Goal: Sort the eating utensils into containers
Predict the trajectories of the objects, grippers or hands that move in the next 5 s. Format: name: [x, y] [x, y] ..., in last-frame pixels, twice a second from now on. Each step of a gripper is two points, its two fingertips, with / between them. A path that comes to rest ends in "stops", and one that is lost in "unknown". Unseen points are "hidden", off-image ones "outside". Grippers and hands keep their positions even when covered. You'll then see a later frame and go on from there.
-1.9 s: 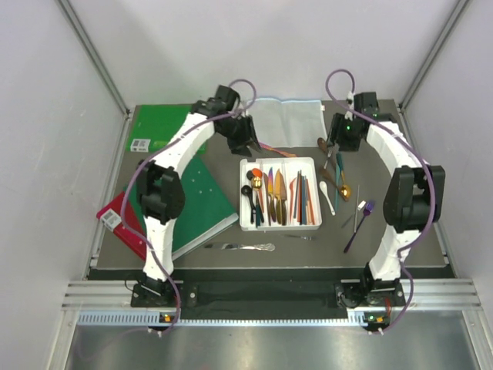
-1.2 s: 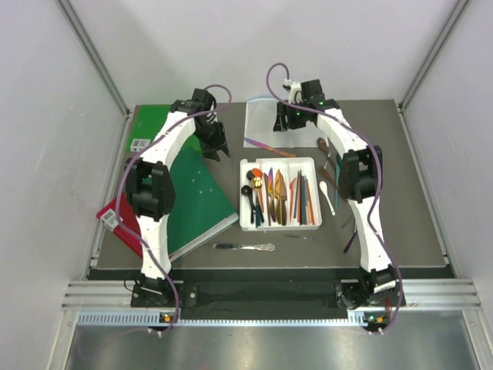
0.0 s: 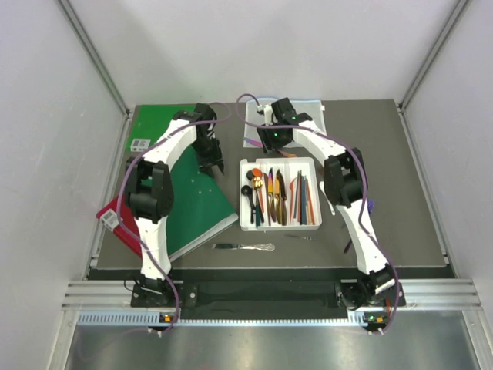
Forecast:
robot's right gripper: [265, 152]/[275, 147] [271, 150]/[278, 147] [274, 148]/[274, 148] [269, 153]/[270, 153] [268, 155]/[273, 152] [274, 151]/[280, 147] [275, 151]/[282, 148] [275, 152]/[277, 151] [268, 149]/[272, 147] stops

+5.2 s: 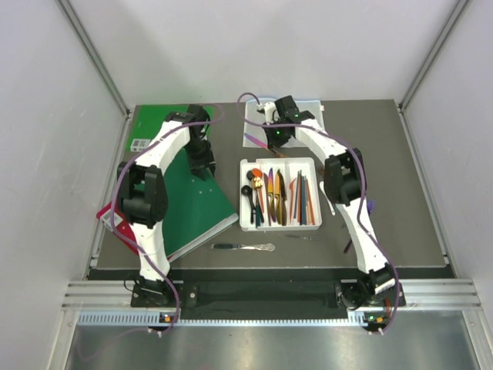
robot's left gripper: [205, 179]/[213, 176] [203, 182]/[212, 179] [204, 182]/[212, 179] [204, 182]/[212, 179] [204, 180]/[213, 178] [206, 181]/[214, 178] [215, 169]/[225, 165] [227, 159]/[236, 155] stops
robot's right gripper: [268, 148]/[269, 148] [264, 153]/[270, 148] [267, 154]/[273, 149] [271, 152]/[273, 150] [270, 151]/[271, 151] [263, 154]/[263, 154] [279, 146]/[285, 144] [326, 146]/[339, 146] [326, 172]/[338, 171] [326, 179]/[335, 178] [326, 181]/[333, 180]

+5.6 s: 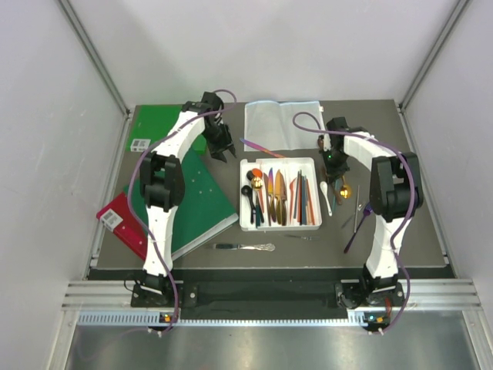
brown wooden fork: [332, 184] [326, 166] [311, 155] [303, 182] [301, 190] stops
robot's left gripper: [227, 161]/[235, 157] [228, 160]/[237, 156] [219, 168]/[228, 164] [214, 161]/[223, 156] [213, 161]/[222, 156] [212, 162]/[221, 157] [211, 164]/[220, 159] [212, 158]/[221, 153] stops
robot's right gripper: [329, 181]/[330, 181] [333, 155]/[334, 155] [308, 150]/[309, 150] [301, 180]/[301, 180] [298, 188]/[299, 188] [294, 188]/[303, 187] [312, 164]/[326, 163] [328, 191]/[337, 191] [322, 194]/[331, 194] [328, 196]/[328, 196] [328, 194]/[328, 194]

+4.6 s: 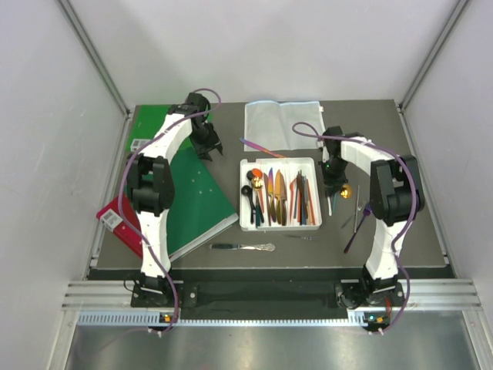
white spoon: [328, 197] [328, 192] [298, 163] [272, 178] [261, 189] [259, 196] stops
robot's left gripper: [212, 159]/[221, 154] [212, 159]/[221, 154] [212, 160]/[221, 155] [209, 169]/[218, 165] [208, 168]/[218, 163] [213, 144]/[224, 138] [214, 144]/[225, 137] [215, 158]/[226, 151] [214, 153]/[225, 146] stops
robot's right gripper: [328, 196]/[328, 196] [328, 190]/[328, 190] [305, 154]/[305, 154] [268, 183]/[269, 183] [258, 183]/[259, 183] [258, 192]/[259, 191] [255, 185]/[261, 185] [319, 162]/[326, 162] [326, 181]/[332, 181] [332, 181]/[338, 181] [339, 181]/[345, 181]

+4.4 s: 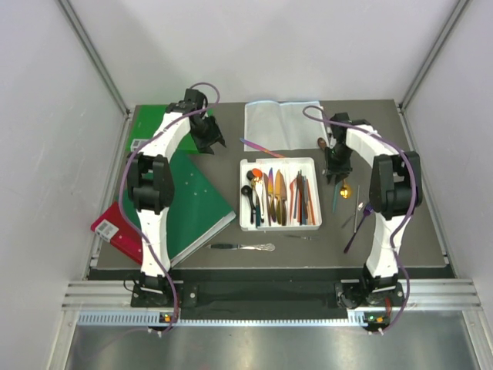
teal plastic knife: [336, 189] [336, 189] [337, 189] [336, 188] [326, 178] [302, 182] [282, 191] [282, 198] stops
robot's left gripper: [214, 153]/[225, 146] [214, 153]/[225, 146] [214, 153]/[225, 147] [214, 153]/[224, 147] [214, 154]/[225, 148] [214, 155]/[225, 149] [214, 159]/[225, 153] [214, 163]/[224, 157] [214, 163]/[224, 157] [214, 159]/[225, 153] [215, 157]/[225, 151]
robot's right gripper: [330, 182]/[336, 183] [339, 181]/[345, 181] [337, 182]/[342, 182] [337, 183]/[338, 183] [327, 158]/[328, 158] [298, 164]/[298, 164] [279, 181]/[279, 181] [274, 187]/[279, 187] [314, 149]/[320, 150] [339, 171]/[345, 172] [343, 180]/[349, 180]

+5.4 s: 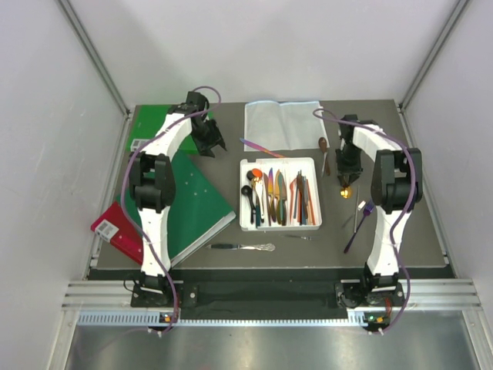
gold spoon with teal handle: [343, 177] [344, 177] [331, 167] [276, 174] [264, 187] [259, 193] [256, 195] stops
robot's left gripper: [215, 156]/[226, 150] [215, 156]/[226, 150] [215, 157]/[226, 151] [202, 159]/[213, 152] [203, 164]/[214, 158] [202, 159]/[213, 153] stops
robot's right gripper: [342, 184]/[348, 184] [345, 184]/[346, 184] [336, 155]/[337, 155] [275, 178]/[275, 178] [263, 197]/[263, 197] [259, 201]/[259, 201] [257, 199]/[259, 199] [255, 196]/[260, 197] [257, 196]/[261, 196] [258, 203]/[262, 203] [259, 195]/[264, 195]

